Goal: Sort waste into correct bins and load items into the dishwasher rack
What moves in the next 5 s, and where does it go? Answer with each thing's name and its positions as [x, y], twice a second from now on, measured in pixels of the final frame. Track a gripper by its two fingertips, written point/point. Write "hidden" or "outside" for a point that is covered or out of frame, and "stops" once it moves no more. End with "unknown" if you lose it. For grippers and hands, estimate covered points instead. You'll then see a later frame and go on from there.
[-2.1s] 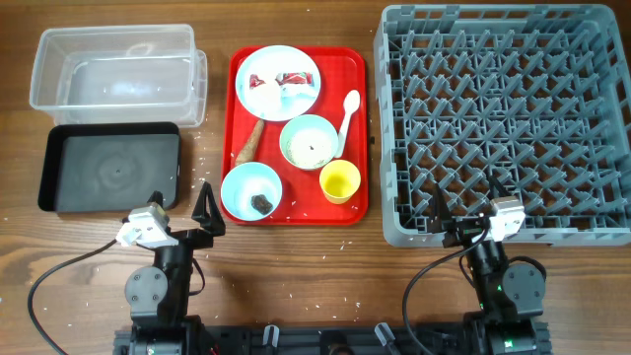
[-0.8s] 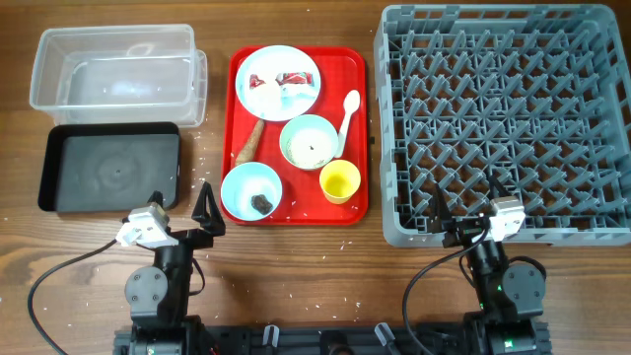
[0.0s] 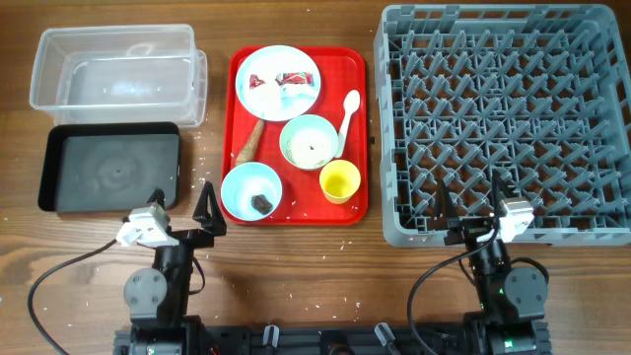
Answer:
red candy wrapper: [282, 80] [282, 80] [282, 80] [282, 79] [283, 69] [248, 22] hidden [130, 85] stops
crumpled white napkin: [270, 94] [270, 94] [270, 94] [270, 94] [266, 90] [240, 58] [140, 71] [144, 84] stops
robot's left gripper: [161, 190]/[208, 183] [145, 118]/[201, 114] [205, 31]/[256, 35] [259, 57]/[297, 72] [280, 81]/[285, 83] [242, 20]/[242, 20] [127, 59]/[127, 58] [102, 44]/[136, 8] [257, 79]/[299, 77] [256, 131]/[302, 123] [328, 124]/[354, 127]
robot's right gripper: [441, 180]/[493, 175] [459, 129]/[524, 119] [426, 109]/[480, 93] [418, 114]/[469, 108] [418, 116]/[468, 110] [418, 115]/[469, 109] [418, 114]/[469, 108] [418, 114]/[469, 108] [418, 113]/[469, 106] [418, 113]/[469, 106] [413, 115]/[462, 111]

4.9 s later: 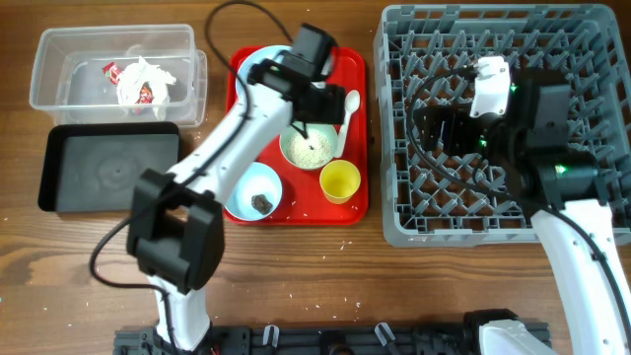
green bowl: [309, 142] [308, 136] [307, 130] [292, 129] [224, 135] [129, 154] [91, 158] [75, 145] [162, 129] [271, 121] [279, 131]
white rice: [310, 147] [308, 142] [307, 136] [292, 136] [223, 140] [118, 166] [102, 193] [103, 185] stops
robot's left gripper: [309, 109]/[342, 111] [335, 136]/[341, 137] [334, 133]/[334, 133] [320, 123]/[320, 123] [251, 118]/[251, 118] [136, 132]/[136, 132] [82, 142]/[82, 142] [56, 143]/[56, 143] [143, 106]/[143, 106] [312, 132]/[312, 132] [280, 139]/[311, 142]

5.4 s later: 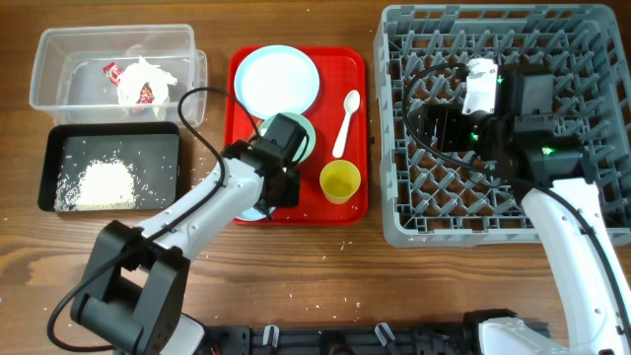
light blue bowl: [251, 191] [239, 173] [232, 159] [228, 148] [224, 137] [236, 164] [249, 188] stops
carrot: [246, 144] hidden hidden hidden [246, 143] hidden [246, 143] [246, 143] [244, 143] [243, 143] [204, 154]
robot's left gripper: [270, 194]/[288, 196] [273, 193]/[273, 193] [185, 135]/[185, 135] [133, 128]/[133, 128] [161, 117]/[161, 116] [274, 172]/[274, 172] [275, 204]/[286, 207] [247, 124]/[278, 130] [228, 135]/[251, 142] [235, 138]/[253, 144] [240, 111]/[243, 112]

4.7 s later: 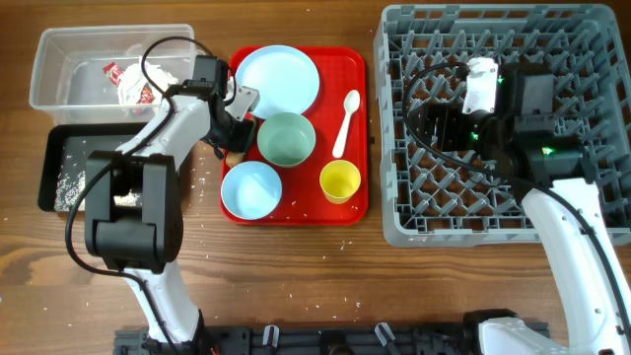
light blue plate: [276, 83] [285, 83] [294, 84] stops
carrot: [243, 143] [185, 160] [128, 176] [132, 188] stops
yellow cup: [339, 181] [339, 181] [339, 181] [339, 181] [339, 181] [338, 181] [329, 154] [315, 98] [320, 92] [344, 80] [414, 128]
robot's left gripper: [244, 142]/[247, 143] [197, 89]/[200, 88] [122, 179]/[122, 176] [124, 171]/[137, 140] [297, 150]/[328, 153] [313, 168]/[328, 173] [321, 172]/[322, 172] [298, 101]/[298, 101] [298, 101]/[298, 101] [297, 105]/[299, 100] [267, 115]/[280, 109]
robot's right gripper: [411, 115]/[459, 113] [411, 114]/[459, 111] [411, 112]/[459, 110] [411, 114]/[459, 112] [411, 114]/[459, 112] [411, 115]/[459, 113] [406, 111]/[451, 109] [357, 96]/[364, 71] [319, 115]/[319, 91] [346, 93]/[349, 79] [416, 130]/[441, 133]

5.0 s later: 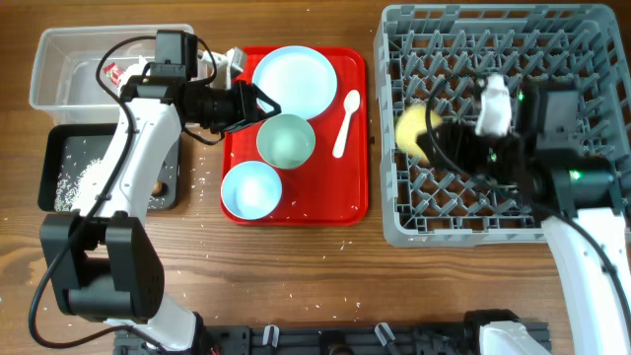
light blue plate: [295, 84] [295, 84] [295, 84] [295, 84] [293, 87] [292, 90] [290, 96] [300, 77] [361, 38] [464, 34] [520, 55]
green bowl: [286, 141] [286, 141] [286, 141] [286, 141] [288, 144] [290, 148] [294, 154] [298, 160] stops
yellow cup: [419, 131] [425, 201] [421, 206] [418, 210] stops
robot's left gripper: [267, 115]/[279, 109] [230, 115]/[245, 111] [223, 114]/[243, 109] [184, 97]/[220, 90] [177, 102]/[223, 94] stops
robot's right gripper: [420, 138]/[446, 142] [417, 196]/[447, 203] [403, 150]/[452, 160] [313, 84]/[340, 88] [321, 97]/[336, 97] [324, 105]/[338, 103] [327, 101]/[332, 100] [334, 85]/[334, 85] outside outside [571, 13]/[572, 13]

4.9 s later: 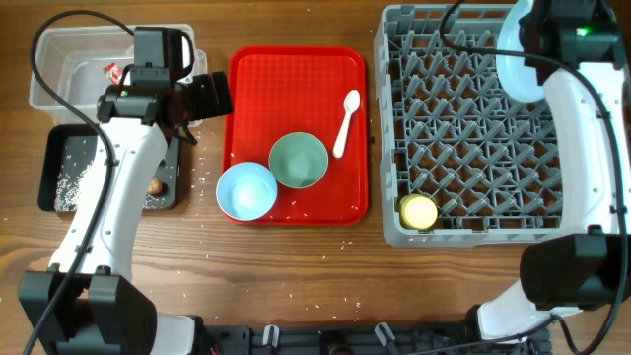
light blue plate: [523, 51] [509, 70] [497, 68] stops
green bowl: [298, 160] [298, 160] [298, 160] [298, 160] [298, 160] [298, 160] [298, 160] [298, 160] [306, 146] [314, 126] hidden
robot's right gripper: [578, 8]/[578, 8] [549, 27]/[550, 26] [493, 49]/[545, 17] [478, 12]/[544, 7] [294, 115]/[328, 117] [308, 144]/[327, 146] [317, 143]/[333, 138] [320, 145]/[328, 142] [324, 148]/[325, 148] [443, 4]/[443, 4] outside

